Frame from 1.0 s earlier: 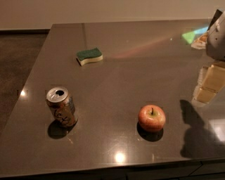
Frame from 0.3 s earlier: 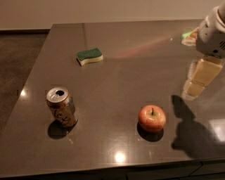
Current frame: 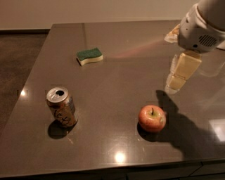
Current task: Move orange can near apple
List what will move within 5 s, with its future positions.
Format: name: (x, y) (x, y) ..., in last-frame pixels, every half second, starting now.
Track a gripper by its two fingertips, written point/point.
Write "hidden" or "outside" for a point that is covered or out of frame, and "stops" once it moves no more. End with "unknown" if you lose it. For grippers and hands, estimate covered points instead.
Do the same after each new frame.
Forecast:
orange soda can: (62, 107) (62, 107) (62, 107) (62, 107) (62, 107) (62, 107) (63, 105) (68, 100) (80, 90) (96, 88) (110, 89)
robot gripper: (171, 92)/(167, 39) (141, 95)/(137, 46) (115, 106)/(111, 57) (94, 120)/(89, 67) (76, 132)/(70, 76) (65, 132)/(59, 83) (59, 123)/(56, 86) (62, 110)/(61, 83) (75, 99)/(76, 72) (92, 97)/(92, 70) (106, 97)/(106, 71)

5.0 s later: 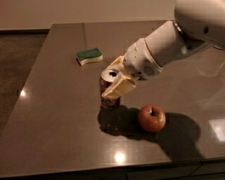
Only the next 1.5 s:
orange soda can: (110, 89) (118, 91) (123, 92) (127, 92)
robot gripper: (106, 97)/(106, 71) (113, 98)/(114, 73) (119, 99)/(120, 74) (122, 99)/(123, 75)

